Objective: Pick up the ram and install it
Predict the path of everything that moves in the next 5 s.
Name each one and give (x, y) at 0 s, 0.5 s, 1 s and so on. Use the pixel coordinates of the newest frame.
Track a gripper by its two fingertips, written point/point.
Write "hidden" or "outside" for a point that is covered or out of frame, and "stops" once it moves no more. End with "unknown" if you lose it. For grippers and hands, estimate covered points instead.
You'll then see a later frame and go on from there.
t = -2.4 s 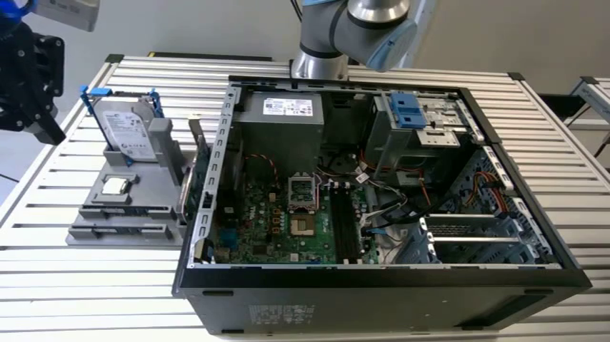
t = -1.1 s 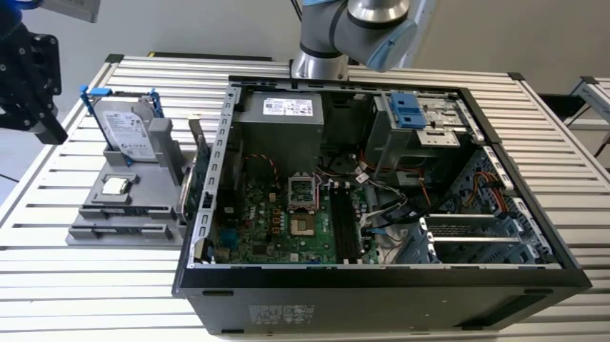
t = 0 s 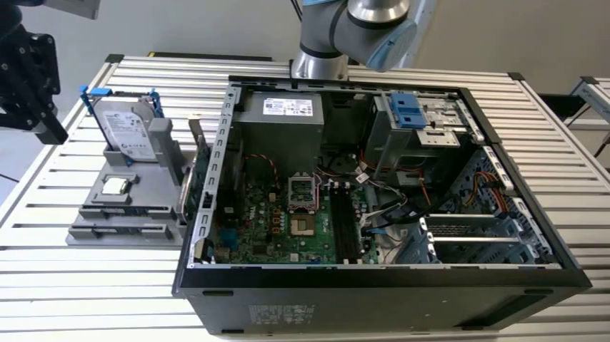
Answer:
gripper: (57, 140)/(57, 140) (57, 140)/(57, 140) (67, 105)/(32, 162) (67, 105)/(32, 162) (67, 105)/(32, 162) (67, 105)/(33, 162) (66, 105)/(33, 162) (66, 105)/(33, 162) stops

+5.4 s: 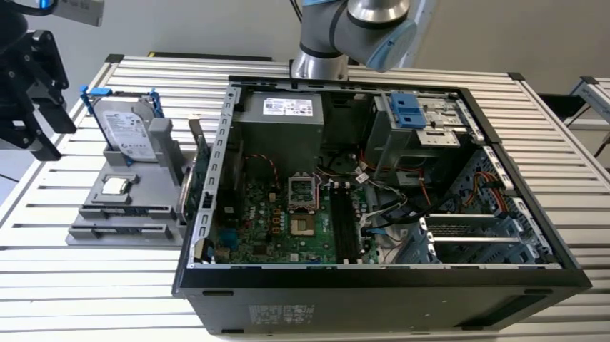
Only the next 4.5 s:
gripper: (69, 110)/(37, 167) (70, 112)/(38, 168) (71, 113)/(39, 170) (72, 115)/(40, 171) (72, 116)/(41, 173) (73, 118)/(42, 174) (74, 119)/(43, 176) stops

